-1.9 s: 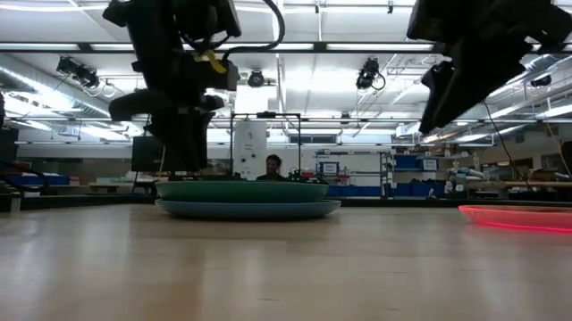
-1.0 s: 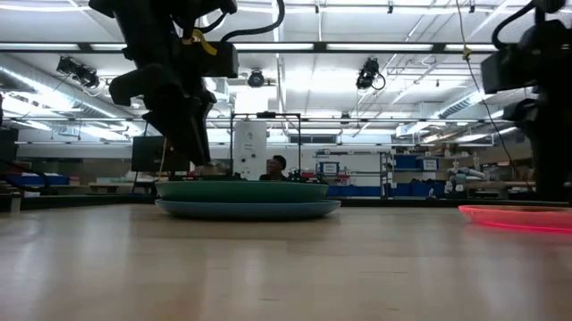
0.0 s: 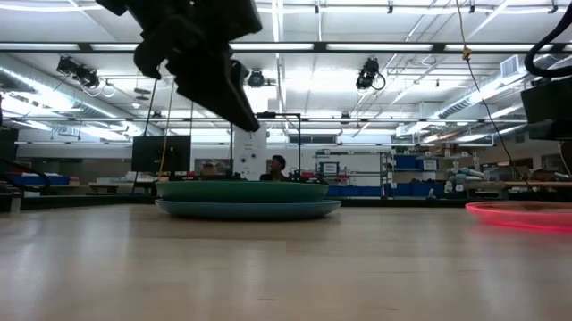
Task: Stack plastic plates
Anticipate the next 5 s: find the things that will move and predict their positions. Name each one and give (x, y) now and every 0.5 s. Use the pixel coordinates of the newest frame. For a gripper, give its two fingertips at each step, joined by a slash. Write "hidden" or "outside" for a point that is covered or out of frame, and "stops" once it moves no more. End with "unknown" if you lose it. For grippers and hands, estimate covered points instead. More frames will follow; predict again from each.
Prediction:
translucent orange plate: (561, 215) (538, 214) (515, 213) (492, 212) (494, 220) (492, 225) (475, 222) (472, 221) stops
translucent pink plate: (561, 218) (538, 217) (515, 216) (492, 215) (494, 222) (492, 228) (475, 225) (472, 224) stops
robot's left gripper: (257, 129)/(252, 130) (288, 127)/(285, 126) (320, 141)/(319, 142) (324, 141)/(322, 141) (334, 147)/(333, 146) (344, 174)/(345, 175) (345, 173)/(345, 174) (344, 174)/(344, 175) (333, 187)/(331, 189) stops
robot's right gripper: outside outside outside outside (525, 184)/(495, 180) (497, 222)/(474, 216) (450, 214)/(437, 206) (437, 217)/(429, 213) (430, 214)/(420, 205) (432, 216)/(427, 212) (428, 211)/(428, 211)

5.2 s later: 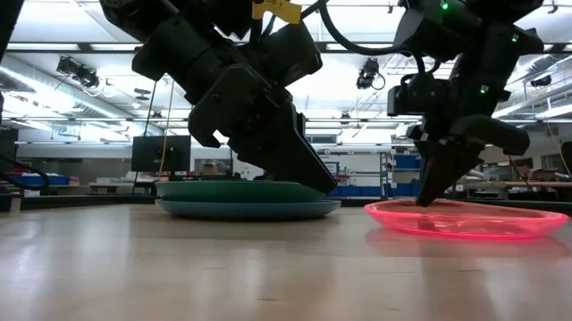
translucent orange plate: (467, 218) (422, 204) (406, 194) (398, 190) (415, 197) (443, 211) (446, 213) (420, 210) (409, 210) (411, 220) (412, 220)
translucent pink plate: (467, 220) (422, 205) (406, 196) (398, 192) (415, 199) (443, 213) (446, 215) (420, 212) (409, 212) (411, 223) (412, 223)
robot's left gripper: (333, 187)/(332, 189) (328, 190)/(334, 187) (331, 161)/(347, 155) (330, 156)/(345, 153) (327, 173)/(344, 173) (327, 177)/(343, 178) (328, 180)/(344, 181) (335, 181)/(353, 177) (338, 175)/(357, 172) (353, 168)/(369, 164) (368, 154)/(385, 148)
robot's right gripper: (421, 204)/(420, 203) (400, 181)/(400, 181) (390, 160)/(390, 160) (391, 158)/(391, 158) (401, 167)/(401, 167) (423, 194)/(423, 193) (424, 199)/(423, 198) (410, 196)/(411, 195) (403, 191)/(403, 190) (414, 181)/(412, 178) (451, 182)/(437, 176)

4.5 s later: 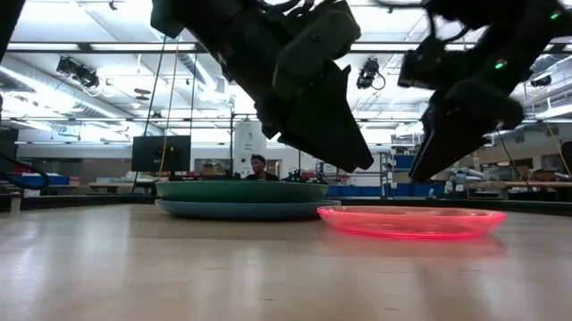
translucent orange plate: (411, 220) (412, 220) (412, 220) (413, 217) (410, 200) (411, 207) (404, 210) (399, 210) stops
translucent pink plate: (411, 223) (412, 223) (412, 223) (409, 222) (396, 211) (399, 215) stops
robot's left gripper: (353, 168)/(369, 164) (368, 154)/(385, 148) (376, 188)/(391, 187) (384, 220)/(392, 228) (389, 201)/(400, 210) (390, 202)/(401, 211) (383, 203)/(391, 214) (378, 202)/(386, 212) stops
robot's right gripper: (414, 181)/(412, 178) (451, 182)/(437, 176) (492, 194)/(474, 194) (485, 230)/(465, 223) (475, 204)/(455, 203) (503, 216)/(483, 214) (486, 191)/(472, 189) (487, 171)/(473, 171) (493, 168)/(480, 168) (493, 160)/(481, 161) (475, 140)/(472, 147)

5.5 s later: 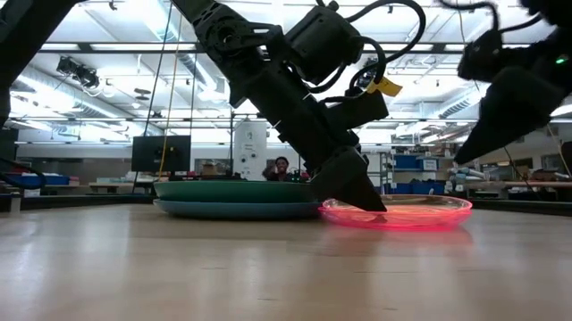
translucent orange plate: (397, 210) (395, 210) (395, 210) (396, 209) (396, 209) (398, 207) (399, 198) (397, 186) (393, 183) (390, 180) (384, 179)
translucent pink plate: (395, 216) (393, 216) (393, 216) (394, 215) (395, 215) (397, 213) (399, 205) (399, 195) (396, 193) (393, 190) (391, 193)
robot's left gripper: (377, 203)/(382, 215) (375, 204)/(380, 216) (375, 204)/(380, 216) (375, 204)/(381, 215) (375, 204)/(380, 216) (373, 165)/(381, 176) (352, 137)/(356, 145) (327, 157)/(334, 159) (329, 161)/(340, 157) (341, 146)/(352, 142) (346, 143)/(352, 141)
robot's right gripper: (456, 162)/(458, 163) (433, 152)/(436, 159) (422, 172)/(427, 183) (416, 196)/(420, 206) (411, 208)/(413, 212) (411, 209)/(411, 210) (404, 185)/(404, 186) (399, 168)/(400, 169) (401, 165)/(401, 165) (393, 155)/(393, 155) (390, 152)/(391, 153)

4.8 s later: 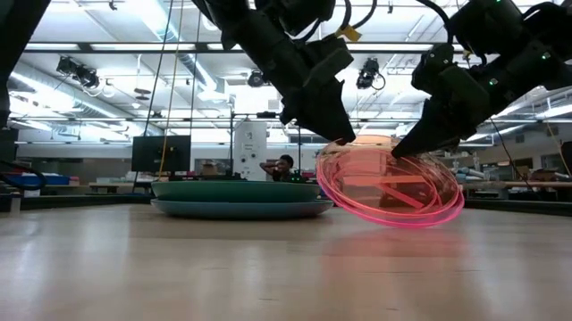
translucent orange plate: (388, 178) (377, 179) (367, 181) (336, 174) (290, 158) (258, 163) (243, 174) (234, 180) hidden hidden hidden
translucent pink plate: (391, 188) (392, 200) (393, 211) (393, 220) (386, 220) stops
robot's left gripper: (346, 143)/(353, 140) (347, 143)/(348, 143) (346, 145)/(346, 144) (321, 145)/(321, 145) (277, 138)/(278, 138) (244, 139)/(244, 139) (227, 169)/(227, 169) (231, 156)/(236, 154) (249, 120)/(255, 111) (248, 111)/(250, 102) (293, 146)/(297, 140)
robot's right gripper: (393, 154)/(393, 154) (390, 152)/(390, 153) (403, 161)/(403, 167) (419, 158)/(419, 164) (425, 168)/(425, 174) (428, 166)/(428, 172) (428, 164)/(427, 170) (424, 160)/(423, 165) (417, 135)/(411, 140) (403, 137)/(400, 142) (399, 136)/(396, 141)

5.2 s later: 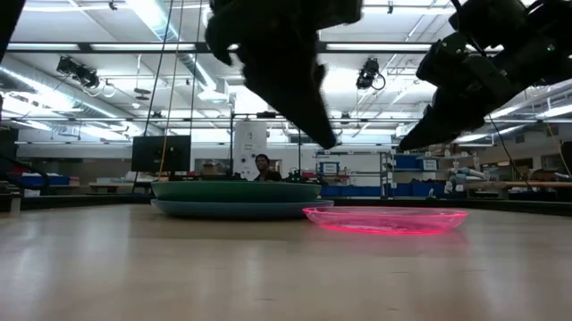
translucent pink plate: (386, 220) (386, 220) (386, 220) (386, 220) (386, 220) (386, 220) (383, 172) (337, 133) (291, 146) (247, 171) (229, 182)
robot's left gripper: (329, 145)/(327, 146) (369, 146)/(360, 155) (363, 164)/(348, 170) (358, 191)/(342, 201) (360, 204)/(342, 224) (354, 224)/(346, 234) (355, 171)/(355, 171) (325, 109)/(325, 110) (265, 137)/(265, 137) (226, 159)/(226, 159) (227, 175)/(224, 183)
robot's right gripper: (402, 142)/(399, 147) (426, 155)/(424, 161) (435, 150)/(432, 156) (436, 137)/(432, 144) (435, 145)/(431, 151) (433, 143)/(429, 150) (433, 143)/(430, 150) (434, 143)/(430, 150) (436, 146)/(432, 152) (435, 146)/(431, 151) (432, 127)/(427, 135)

